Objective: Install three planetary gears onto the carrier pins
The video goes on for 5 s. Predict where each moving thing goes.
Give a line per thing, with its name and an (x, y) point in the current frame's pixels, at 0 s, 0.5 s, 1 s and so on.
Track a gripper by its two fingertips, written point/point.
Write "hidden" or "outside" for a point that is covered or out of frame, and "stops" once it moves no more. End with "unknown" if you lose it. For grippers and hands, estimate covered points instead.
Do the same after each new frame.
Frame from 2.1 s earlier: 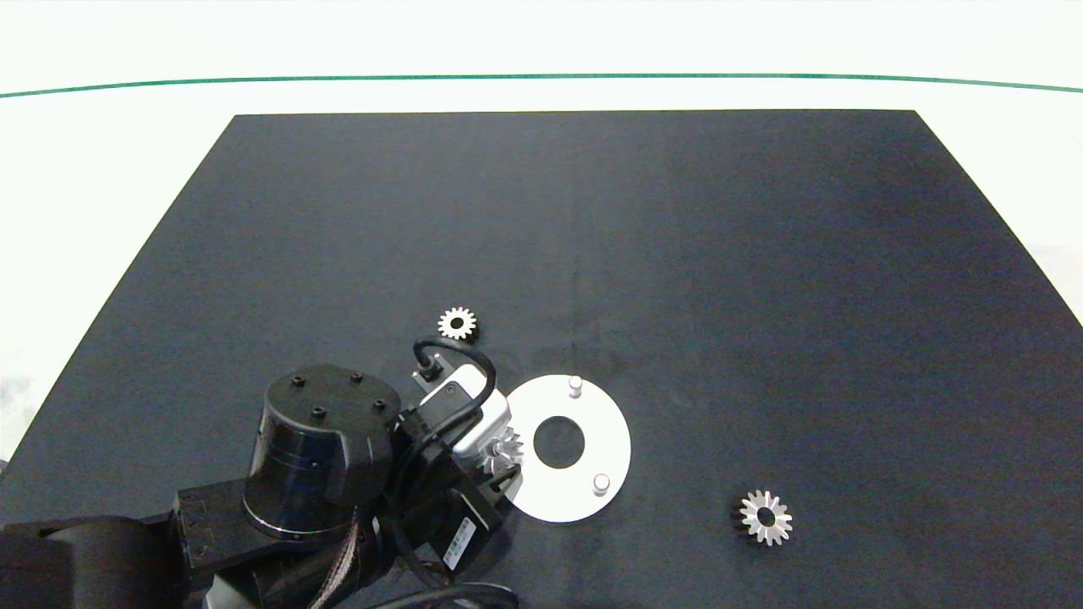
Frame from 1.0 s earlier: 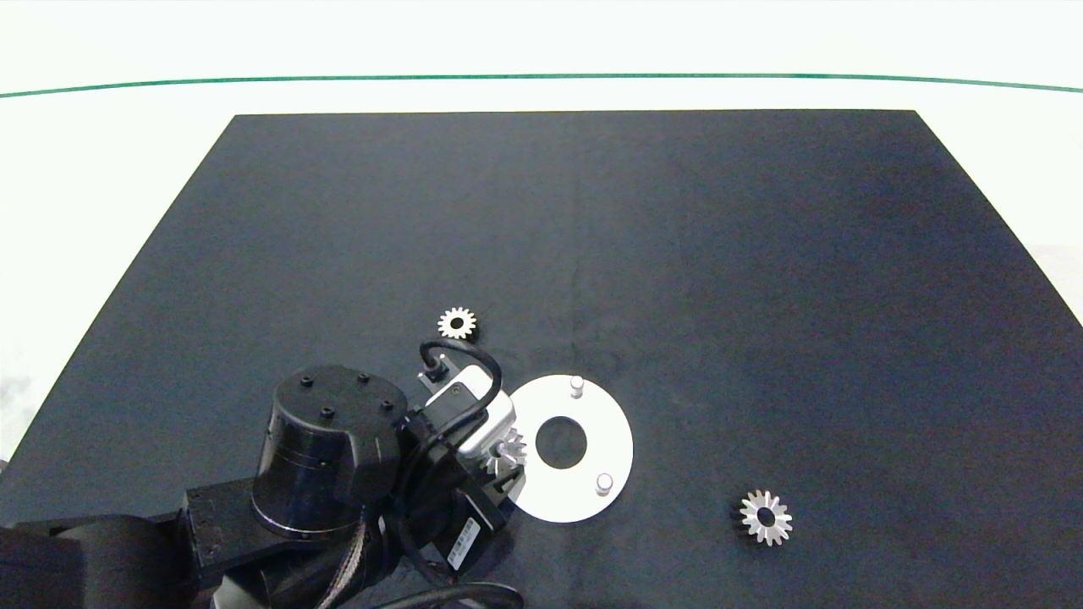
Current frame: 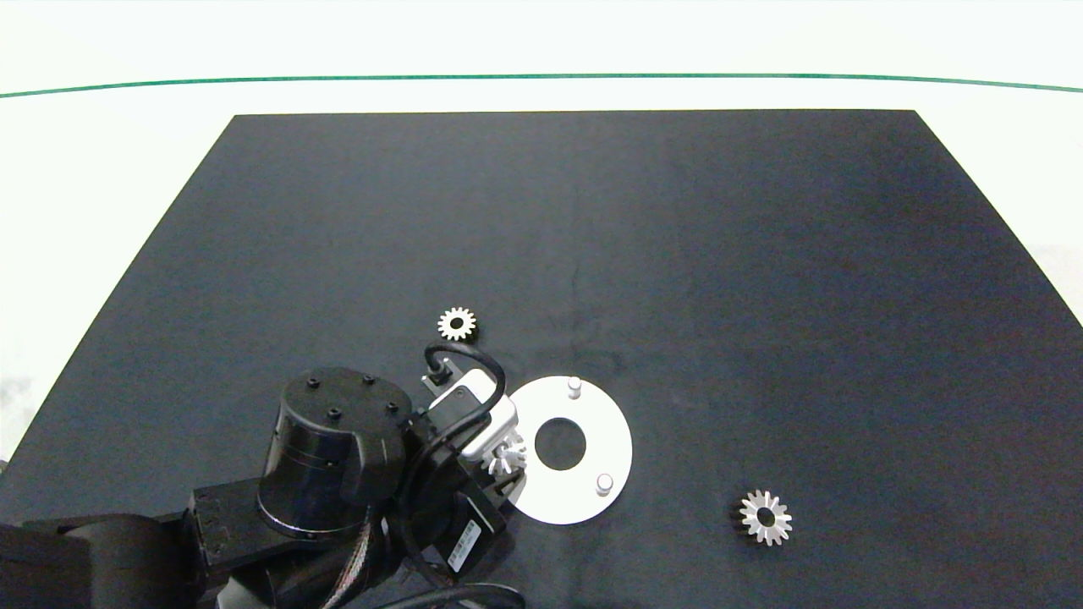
robot's left gripper: (485, 436)/(512, 468) (465, 412)/(535, 491) (446, 426)/(511, 516) (423, 311)/(497, 397) (428, 291)/(493, 359) (428, 288)/(489, 349) (431, 302)/(489, 360) (430, 306)/(482, 357) (434, 306)/(477, 348) (436, 310)/(470, 343) (444, 313)/(469, 336)

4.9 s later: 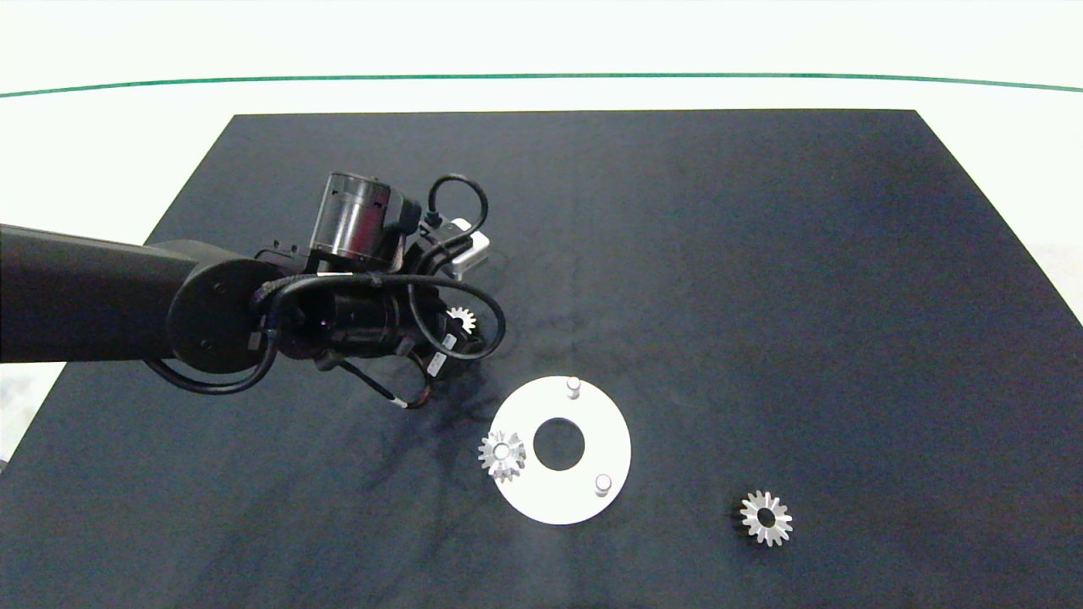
small silver gear: (457, 325) (458, 326) (459, 326) (456, 329) (453, 332) (468, 337) (514, 348) (558, 368) (578, 374) (587, 373) (578, 371)
robot's left gripper: (443, 311)/(469, 336) (446, 320)/(464, 336) (450, 325)/(459, 333) (454, 329)/(455, 330) (451, 339)/(451, 339) (462, 334)/(462, 334) (511, 350)/(511, 350) (555, 368)/(555, 368) (587, 374)/(587, 374) (588, 376)/(588, 376) (567, 366)/(567, 366)

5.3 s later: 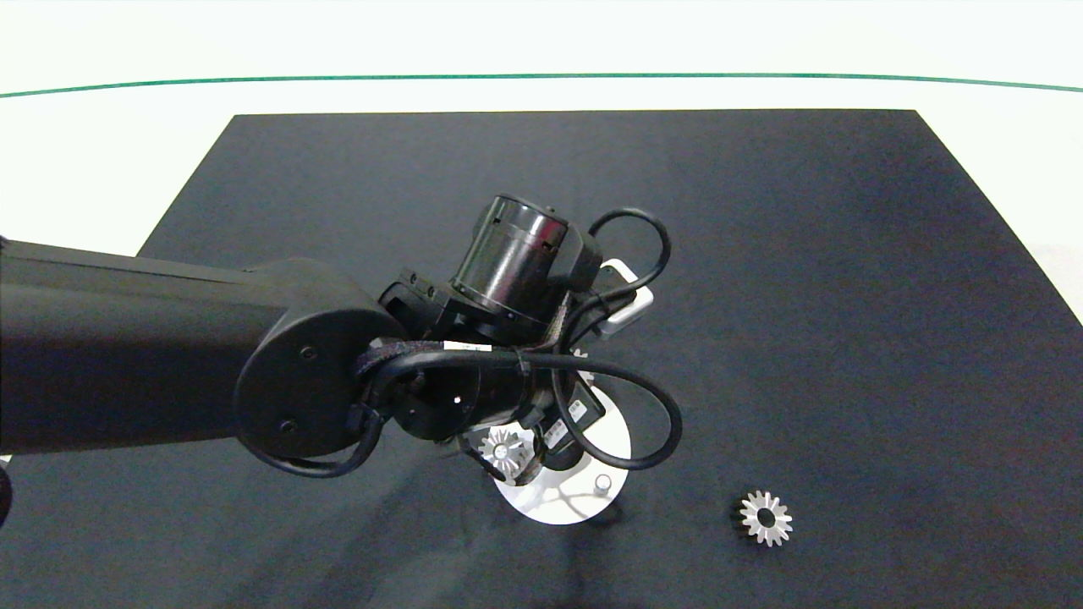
robot's left gripper: (567, 368)/(567, 368) (570, 371)/(570, 371) (563, 372)/(563, 372) (564, 370)/(564, 370) (565, 370)/(565, 370) (565, 371)/(565, 371) (566, 373)/(566, 373) (537, 337)/(596, 415) (522, 325)/(584, 403) (278, 241)/(367, 314) outside/(132, 425)
robot's right gripper: outside outside outside outside outside outside outside outside outside outside/(843, 290) outside/(1023, 514)

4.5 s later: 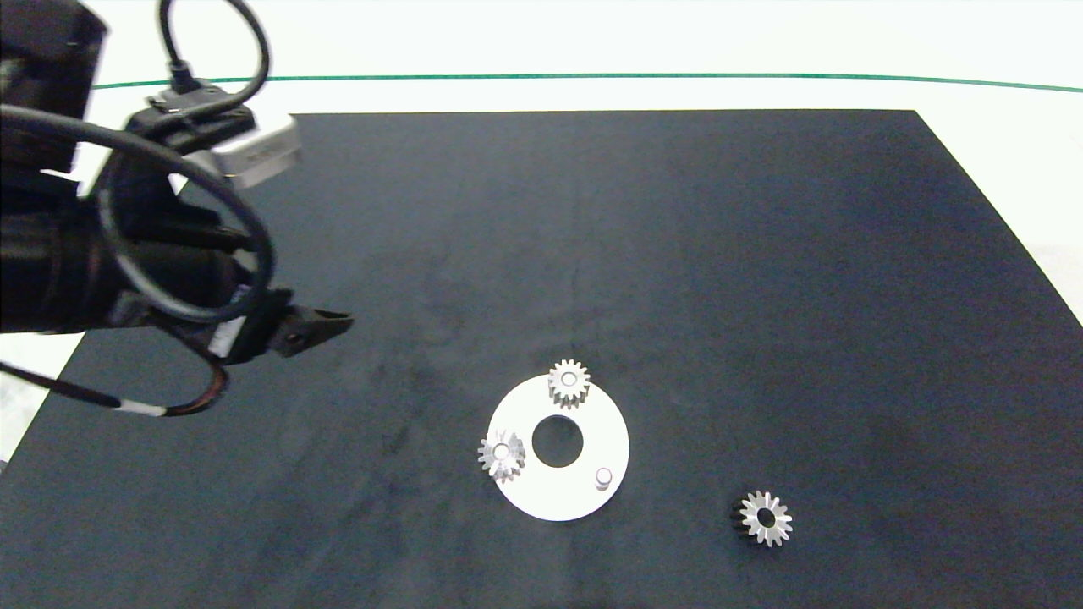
robot's left gripper: (255, 243)/(346, 316) outside/(124, 430) outside/(43, 476) outside/(9, 497) outside/(4, 503) outside/(4, 505) outside/(4, 511) stops
robot's right gripper: outside outside/(1004, 517) (834, 598)/(883, 495) (779, 577)/(830, 478) (737, 574)/(788, 482) (736, 566)/(782, 485) (734, 550)/(773, 486) (733, 536)/(764, 487) (737, 530)/(760, 495) (743, 524)/(758, 500) (748, 518)/(755, 508)

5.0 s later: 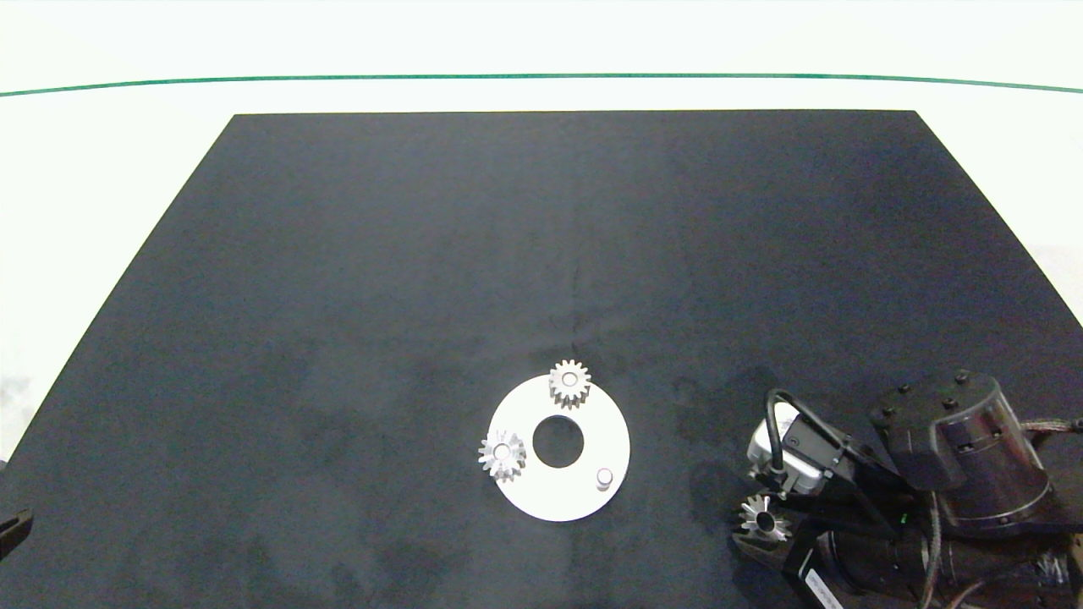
small silver gear: (763, 521) (769, 500) stops
robot's right gripper: (748, 518)/(755, 508) (757, 492)/(761, 487) (748, 482)/(751, 476) (727, 525)/(781, 435) (736, 543)/(790, 451) (730, 530)/(786, 445) (727, 535)/(781, 453) (733, 530)/(779, 463) (739, 521)/(777, 468) (738, 506)/(768, 466) (742, 501)/(762, 473)

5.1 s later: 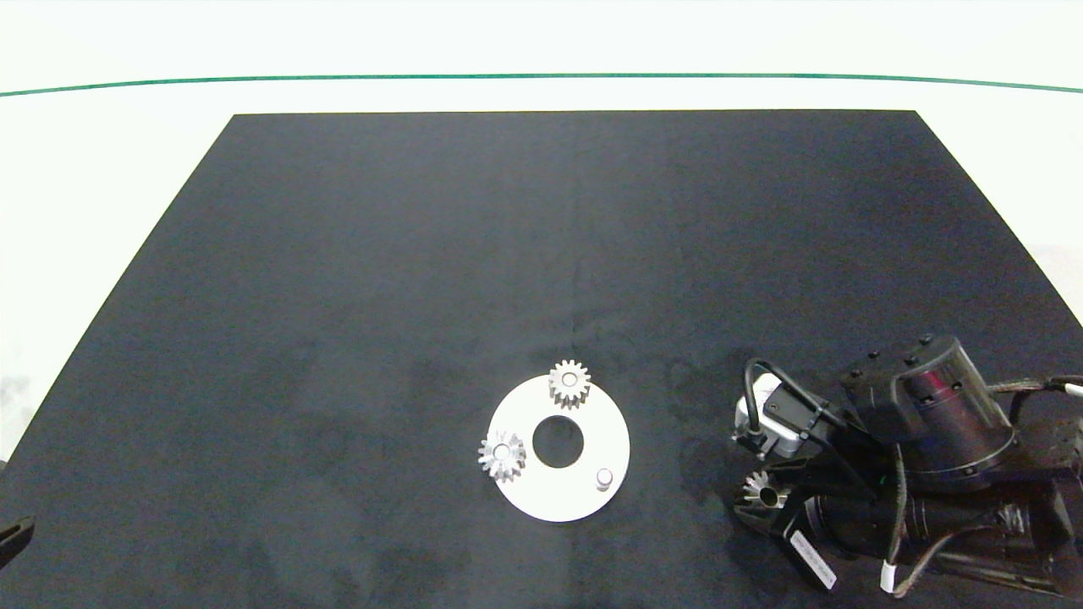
small silver gear: (767, 497) (767, 497) (768, 498) (770, 498) (760, 487) (721, 462) (673, 470) (649, 475) (633, 478) (619, 474) (613, 475)
robot's left gripper: outside/(9, 523) outside/(9, 523) outside/(9, 523) outside/(10, 524) outside/(11, 525) outside/(5, 525) outside outside outside outside outside
robot's right gripper: (743, 499)/(761, 475) (748, 494)/(758, 481) (753, 489)/(755, 487) (755, 490)/(755, 490) (747, 477)/(747, 477) (705, 451)/(705, 451) (652, 458)/(652, 458) (632, 461)/(632, 461) (619, 470)/(619, 470) (606, 463)/(606, 463) (601, 466)/(601, 466)

